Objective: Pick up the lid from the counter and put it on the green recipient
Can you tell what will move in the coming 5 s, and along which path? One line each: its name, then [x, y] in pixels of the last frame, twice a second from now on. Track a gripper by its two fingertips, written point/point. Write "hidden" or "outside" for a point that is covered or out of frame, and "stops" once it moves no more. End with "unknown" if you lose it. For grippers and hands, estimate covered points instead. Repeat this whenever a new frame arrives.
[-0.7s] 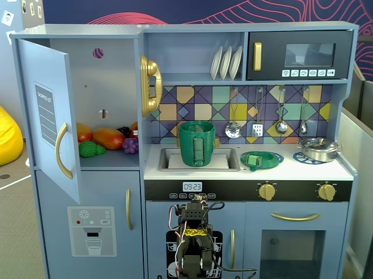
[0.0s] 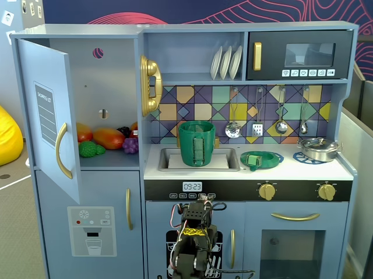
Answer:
green round lid: [260, 160] [260, 160] [260, 160] [260, 160] [260, 160] [260, 160] [260, 153] [256, 132] [228, 114] [202, 111] [200, 116]
black robot gripper: [205, 203]/[209, 203] [221, 173]/[226, 175] [232, 161]/[239, 163] [239, 160]/[249, 161] [246, 159]/[259, 160] [250, 158]/[261, 160] [252, 152]/[260, 154] [248, 133]/[257, 135] [222, 116]/[231, 117] [198, 114]/[207, 114] [196, 118]/[206, 118]

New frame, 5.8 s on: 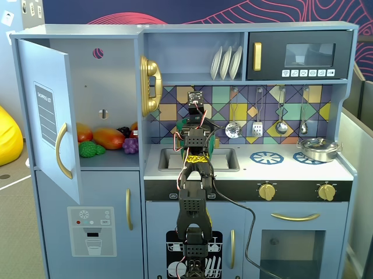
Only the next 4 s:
black robot gripper: [194, 124]/[204, 124] [193, 123]/[206, 123] [192, 121]/[208, 121] [190, 125]/[204, 125] [193, 155]/[202, 155] [195, 185]/[201, 185] [196, 202]/[201, 202] stops

